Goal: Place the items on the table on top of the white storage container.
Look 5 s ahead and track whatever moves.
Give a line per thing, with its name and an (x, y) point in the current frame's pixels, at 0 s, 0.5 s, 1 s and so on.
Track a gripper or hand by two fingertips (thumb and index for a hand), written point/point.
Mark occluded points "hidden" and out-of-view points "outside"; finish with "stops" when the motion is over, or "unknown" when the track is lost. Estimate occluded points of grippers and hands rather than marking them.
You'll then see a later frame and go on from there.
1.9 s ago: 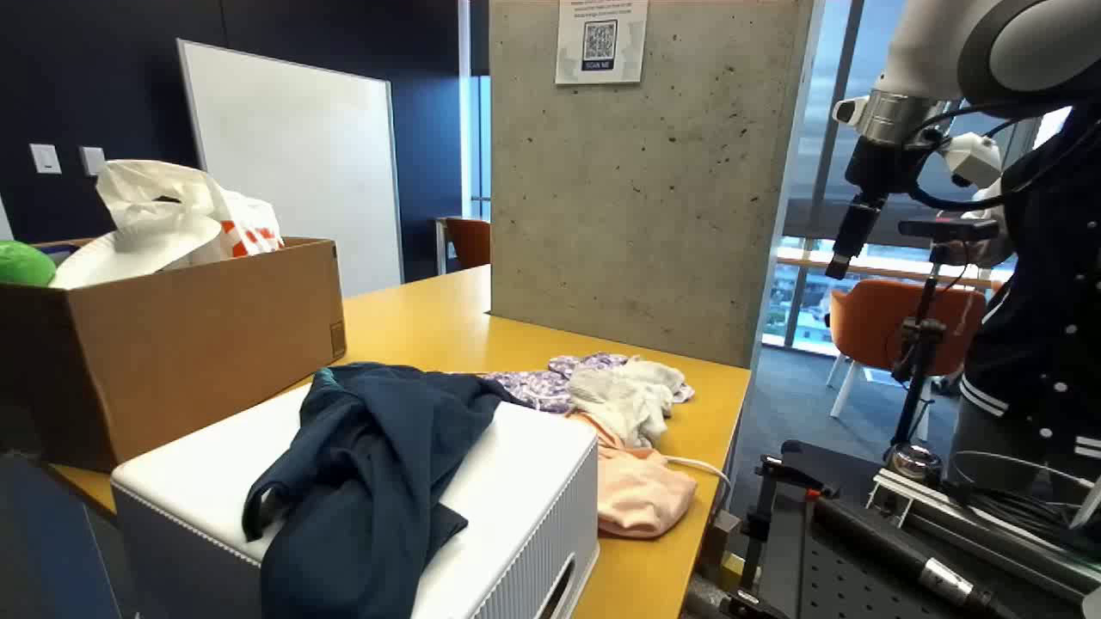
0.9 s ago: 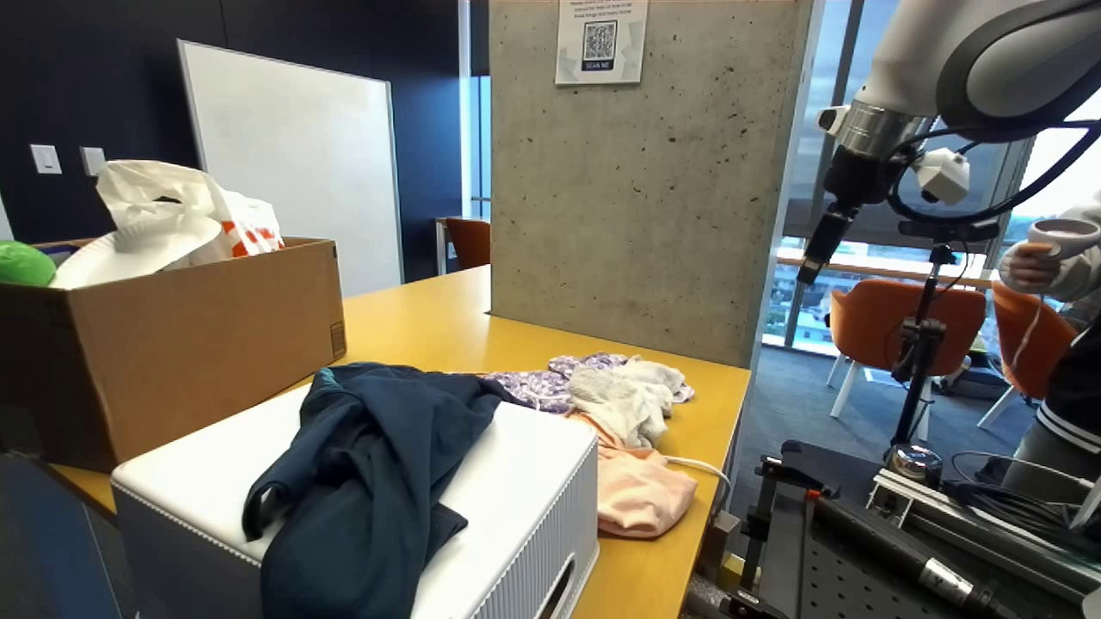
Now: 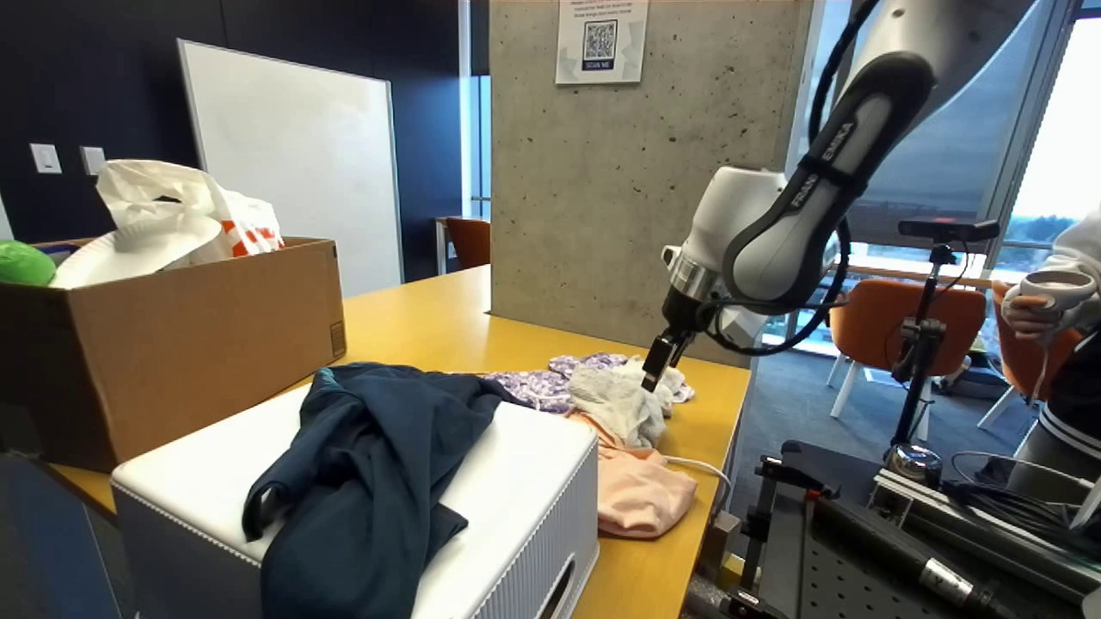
light grey knitted cloth: (626, 399) (617, 404) (616, 395) (595, 372) (532, 321) (454, 275) (372, 287) (354, 321) (434, 351) (451, 365) (436, 369)
peach garment: (623, 481) (623, 481) (623, 478) (607, 460) (562, 410) (501, 363) (461, 353) (451, 368) (453, 398) (433, 418) (414, 426)
white storage container: (361, 516) (361, 516) (361, 516) (361, 516) (361, 516) (361, 516) (361, 516) (361, 516) (361, 516) (347, 517) (337, 518)
navy garment: (370, 481) (370, 481) (370, 481) (370, 481) (370, 481) (370, 481) (360, 487) (347, 494) (339, 497) (311, 501) (292, 503)
human hand: (1030, 285)/(1046, 301) (1040, 264)/(1059, 282) (1027, 243)/(1046, 257) (1030, 217)/(1046, 229) (1071, 182)/(1078, 194) outside outside outside outside outside (1056, 129)/(1073, 136)
gripper: (668, 365)/(648, 388) (627, 396)/(606, 419) (616, 400)/(607, 409) (602, 346)/(599, 349) (559, 294)/(556, 296) (460, 252)/(456, 255) (362, 215)/(354, 219) (391, 313)/(382, 320) (477, 331)/(473, 336) (448, 375)/(443, 381) (458, 304)/(428, 330)

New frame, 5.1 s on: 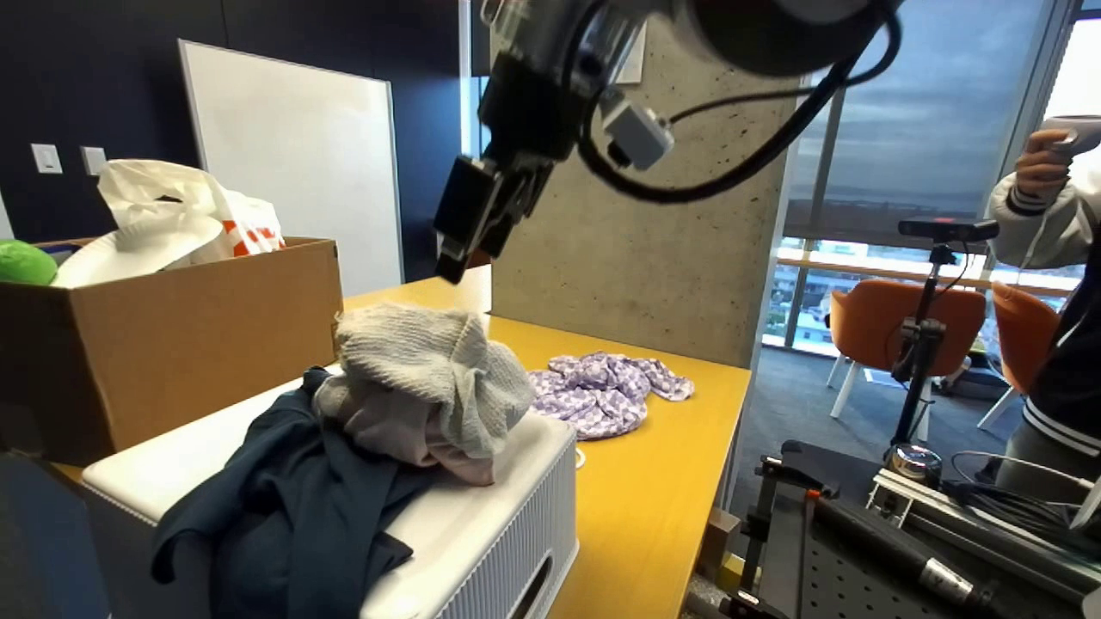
purple checkered garment: (588, 390) (588, 390) (588, 390) (588, 391) (588, 390) (581, 373) (575, 357) (526, 312) (470, 229) (372, 167) (295, 183)
human hand: (1056, 129)/(1073, 136) (997, 227)/(1011, 239) (985, 275)/(993, 291) (993, 295)/(1007, 313) (1000, 283)/(1015, 301) (1040, 200)/(1052, 215) (1080, 117)/(1089, 129) (1089, 32)/(1099, 46) outside outside outside
gripper: (483, 257)/(446, 281) (617, 181)/(586, 194) (673, 276)/(645, 289) (666, 370)/(638, 385) (630, 381)/(607, 393) (614, 387)/(606, 391) (567, 312)/(566, 313) (510, 204)/(509, 204) (451, 79)/(449, 79) outside outside

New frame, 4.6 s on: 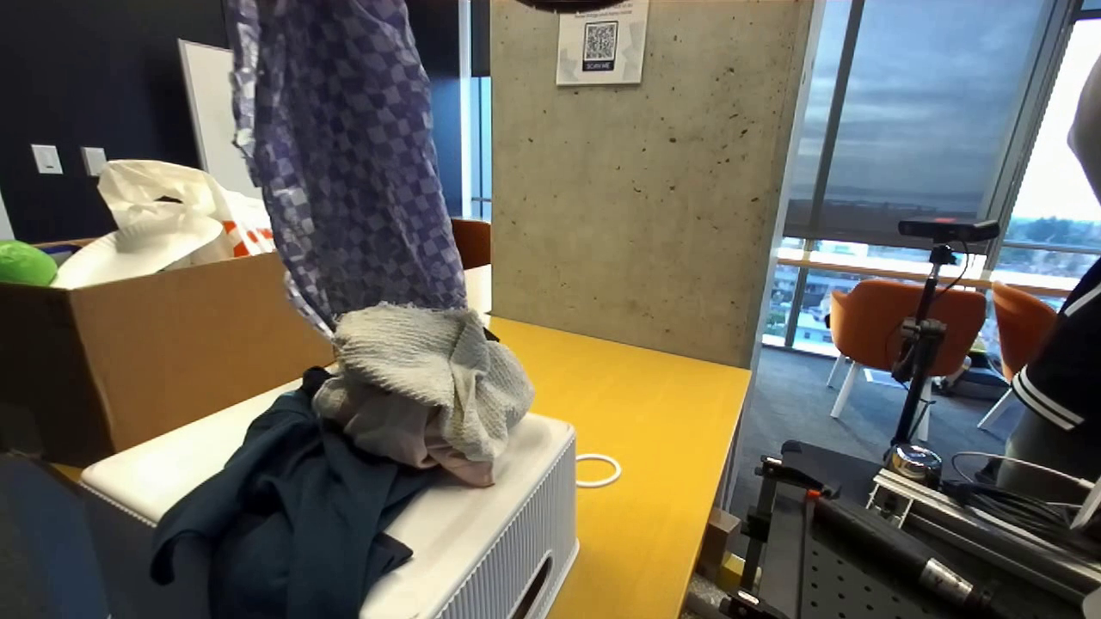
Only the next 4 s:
light grey knitted cloth: (437, 371) (436, 378) (434, 384) (435, 399) (437, 413) stops
peach garment: (413, 428) (416, 432) (419, 437) (421, 442) (423, 447) (423, 449) hidden hidden hidden
purple checkered garment: (353, 155) (281, 191) (209, 226) (303, 267) (389, 338) (388, 377) (382, 383) (374, 391) (361, 404)
human hand: outside outside (1094, 48)/(1099, 64) (1088, 109)/(1099, 122) (1091, 162)/(1099, 172) (1092, 175)/(1099, 186) outside outside outside
gripper: outside outside outside outside (447, 127)/(445, 128) (465, 272)/(463, 273) (419, 278)/(417, 279) (373, 291)/(370, 292) (357, 321)/(342, 331)

